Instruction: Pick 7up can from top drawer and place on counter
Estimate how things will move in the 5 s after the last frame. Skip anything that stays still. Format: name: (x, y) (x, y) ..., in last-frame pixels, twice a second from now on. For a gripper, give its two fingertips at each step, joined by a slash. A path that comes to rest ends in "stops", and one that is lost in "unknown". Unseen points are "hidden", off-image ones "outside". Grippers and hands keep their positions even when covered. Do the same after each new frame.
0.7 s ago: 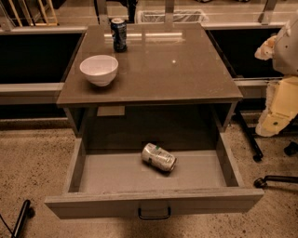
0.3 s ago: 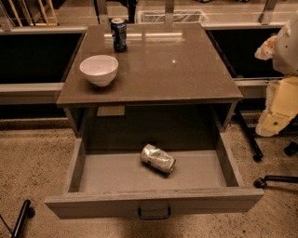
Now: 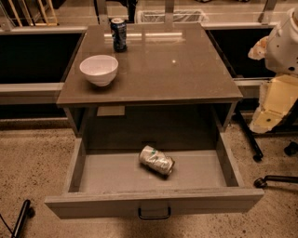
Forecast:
silver 7up can: (156, 160) (158, 159) (158, 158) (158, 158) (157, 159) (158, 158) (159, 159) (159, 159) (156, 156) (165, 143) (176, 125)
robot gripper with yellow fingers: (256, 129)/(250, 55) (211, 141)/(210, 85) (195, 150)/(194, 104) (191, 159)/(188, 119) (172, 171)/(173, 137) (161, 172)/(168, 146) (158, 174)/(167, 152) (158, 173)/(167, 155) (157, 167)/(164, 153) (167, 155)/(172, 139) (178, 137)/(182, 116)

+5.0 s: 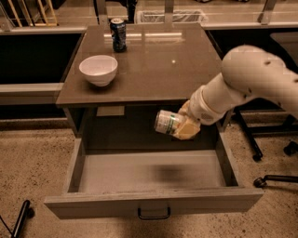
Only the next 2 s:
silver 7up can: (176, 125) (179, 101) (182, 76) (180, 73) (176, 75)
robot gripper with yellow fingers: (178, 137)/(182, 116) (181, 112)/(184, 93) (183, 87)/(187, 71) (178, 84)/(185, 67) (171, 92)/(182, 65)

